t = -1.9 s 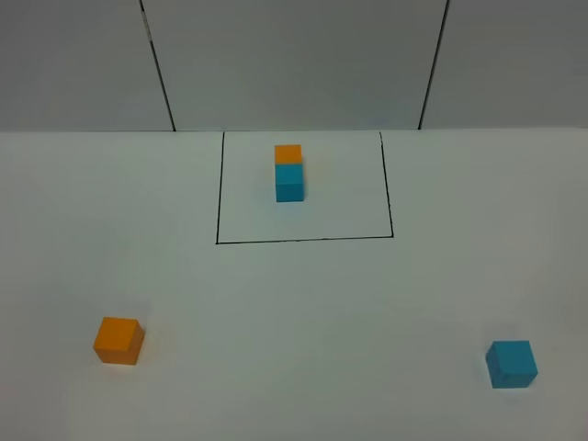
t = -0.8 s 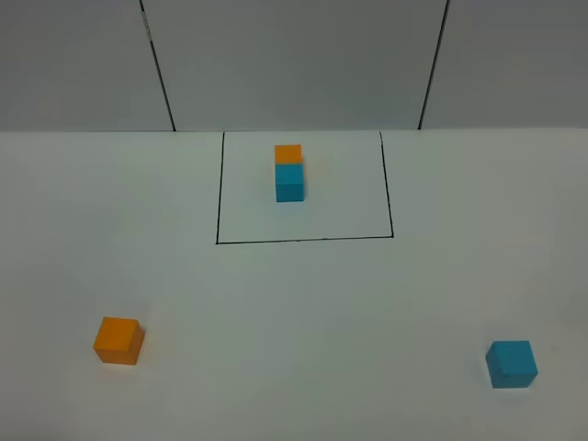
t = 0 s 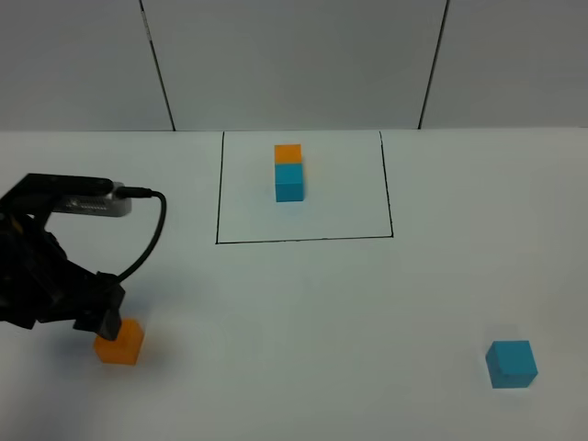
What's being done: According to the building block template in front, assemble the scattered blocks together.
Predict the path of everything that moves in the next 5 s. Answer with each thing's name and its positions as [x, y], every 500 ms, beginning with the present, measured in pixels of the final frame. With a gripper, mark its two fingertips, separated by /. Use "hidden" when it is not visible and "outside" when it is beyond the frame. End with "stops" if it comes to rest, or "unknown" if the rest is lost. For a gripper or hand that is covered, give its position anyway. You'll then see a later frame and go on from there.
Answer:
orange cube: [119, 341] [119, 341] [119, 341] [117, 340] [167, 304] [236, 268] [256, 275] [272, 280] stops
left gripper: [28, 325]/[109, 336] [52, 331]/[130, 338] [73, 340]/[143, 346] [89, 344]/[140, 351] [152, 304]/[181, 319] [231, 261]/[242, 287] [254, 268]/[258, 296] [272, 270]/[271, 299] [273, 253]/[274, 284] [268, 236]/[272, 268] [129, 179]/[147, 206]

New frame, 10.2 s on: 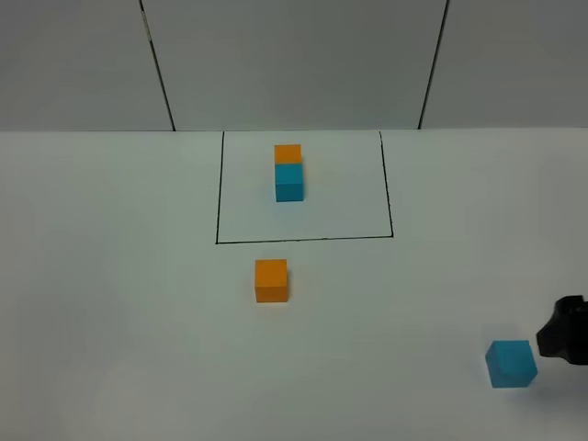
blue cube: [512, 364] [512, 364] [512, 364] [491, 337] [432, 286] [355, 277] [324, 282] [316, 280] [310, 280] [304, 279] [304, 280]
right gripper: [543, 350]/[586, 354] [486, 360]/[566, 355] [484, 370]/[549, 366] [476, 354]/[511, 339] [427, 312]/[438, 279] [361, 299]/[358, 268] [331, 302]/[327, 273] [323, 302]/[321, 272] [317, 302]/[315, 272] stops

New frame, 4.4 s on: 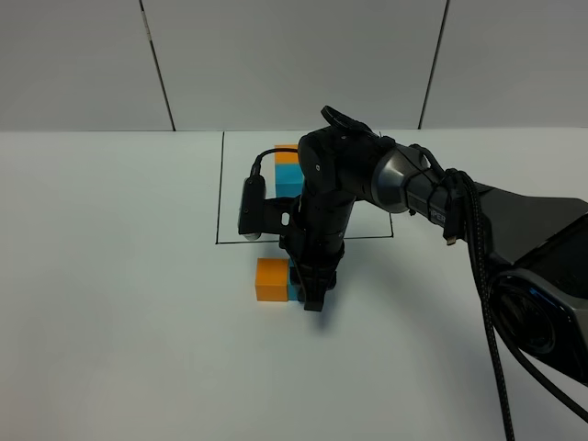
right gripper: [311, 302]/[311, 272] [313, 303]/[311, 272] [328, 292]/[322, 263] [383, 243]/[371, 221] [439, 195]/[419, 179] [475, 219]/[454, 204] [456, 245]/[431, 230] [354, 269]/[345, 241] [300, 289]/[302, 254] [295, 302]/[295, 266] [285, 303]/[289, 269]

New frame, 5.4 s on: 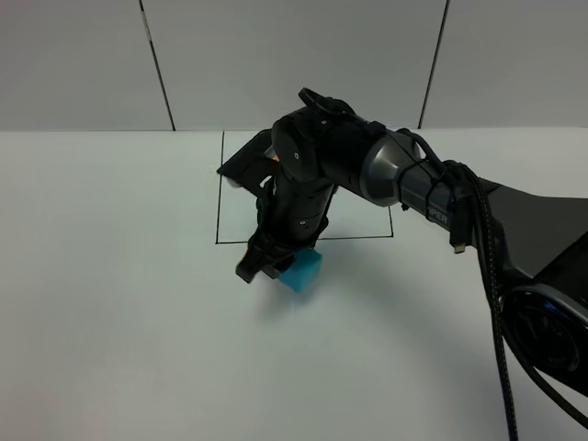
orange cube: [274, 252] hidden [300, 258] [304, 264] stops
blue cube: [300, 270] [290, 274] [297, 282] [305, 291] stops
right gripper: [266, 274]/[289, 249] [270, 264]/[310, 264] [277, 270]/[317, 270] [285, 281]/[324, 279] [286, 286]/[325, 281] [270, 276]/[353, 269] [357, 230]/[437, 225] [438, 218]/[500, 213] [514, 228]/[548, 222] [575, 236]/[586, 230] outside

